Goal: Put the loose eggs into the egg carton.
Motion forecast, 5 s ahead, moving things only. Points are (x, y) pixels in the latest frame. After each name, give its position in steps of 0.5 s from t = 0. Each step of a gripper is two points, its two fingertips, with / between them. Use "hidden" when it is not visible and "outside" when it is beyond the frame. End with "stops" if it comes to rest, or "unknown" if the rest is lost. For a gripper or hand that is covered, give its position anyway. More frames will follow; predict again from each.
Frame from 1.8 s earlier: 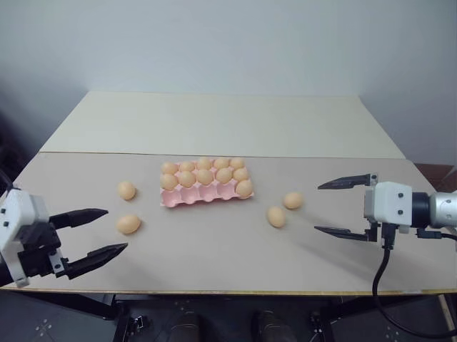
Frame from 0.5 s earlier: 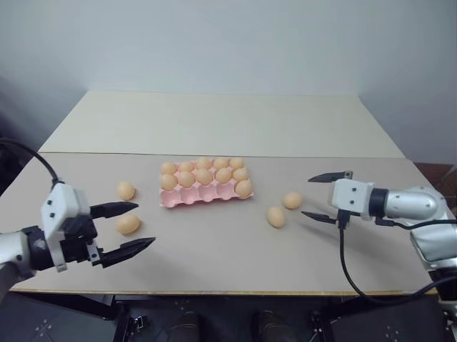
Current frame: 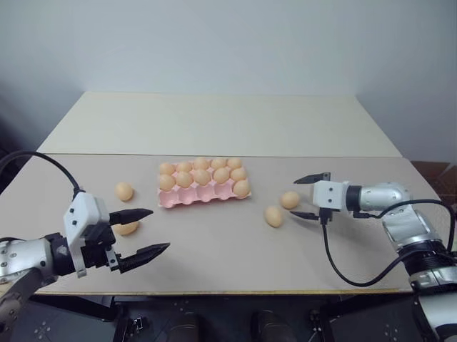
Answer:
brown egg: (289, 200) (288, 198) (285, 189) (246, 183) (215, 185) (218, 187) (221, 189) stops
brown egg: (273, 217) (271, 216) (270, 215) (270, 215) (270, 215) (271, 216) (272, 216) (272, 216) (274, 216) (261, 204) (243, 189)
left gripper: (154, 212)/(171, 244) (148, 217)/(166, 247) (145, 214)/(164, 244) (142, 216)/(161, 246) (139, 218)/(159, 248) (138, 217)/(157, 247) (136, 215)/(154, 247) stops
right gripper: (293, 182)/(289, 212) (286, 186)/(282, 207) (282, 180)/(279, 196) (243, 173)/(238, 190) (214, 168)/(206, 189) (264, 188)/(257, 215) (313, 207)/(309, 241) (312, 204)/(306, 238) (283, 197)/(273, 225) (262, 188)/(251, 211) (243, 178)/(234, 198)

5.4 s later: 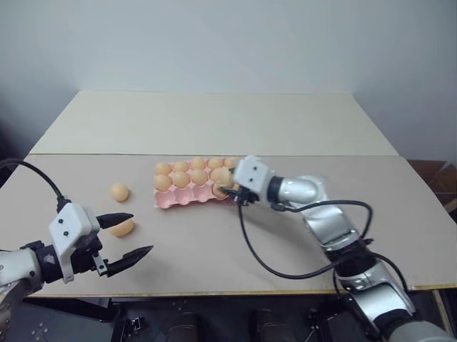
brown egg: (228, 177) (201, 184) (197, 189) (198, 191) stops
brown egg: (121, 226) (119, 226) (119, 226) (119, 226) (119, 226) (121, 225) (122, 224) (129, 215) (161, 179) (169, 186) (177, 192)
left gripper: (134, 215)/(154, 246) (130, 218)/(151, 249) (126, 221)/(147, 251) (85, 228)/(113, 254) (58, 225)/(92, 245) (91, 212)/(120, 228) (117, 214)/(138, 225) (131, 205)/(144, 212) (161, 170)/(174, 177) (143, 179)/(161, 189) (125, 188)/(147, 202)
right gripper: (228, 170)/(219, 187) (202, 172)/(194, 195) (202, 164)/(194, 193) (245, 177)/(239, 211) (278, 198)/(274, 231) (273, 199)/(266, 232) (272, 197)/(263, 231) (272, 194)/(261, 227) (271, 192)/(258, 224) (270, 196)/(257, 227) (269, 199)/(256, 230)

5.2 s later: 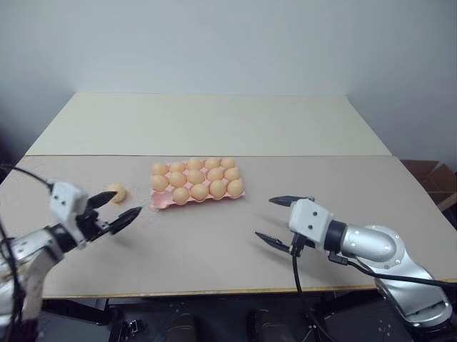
brown egg: (116, 192) (118, 192) (119, 191) (121, 191) (120, 191) (119, 191) (122, 189) (146, 183) (158, 193) (164, 197) (165, 197)
left gripper: (118, 192)/(142, 207) (69, 214)/(103, 224) (51, 208)/(90, 213) (76, 183)/(110, 187) (101, 178)/(131, 180) (109, 189)/(137, 188) (114, 187)/(136, 185) (143, 177)/(163, 182) (152, 176)/(173, 184) (123, 198)/(144, 214) (94, 217)/(115, 239)
right gripper: (268, 200)/(255, 232) (262, 201)/(251, 234) (259, 203)/(250, 236) (257, 202)/(248, 235) (258, 202)/(247, 234) (258, 199)/(247, 232) (260, 197)/(248, 229) (259, 198)/(246, 229) (262, 200)/(248, 230) (271, 201)/(260, 234) (288, 201)/(280, 236)

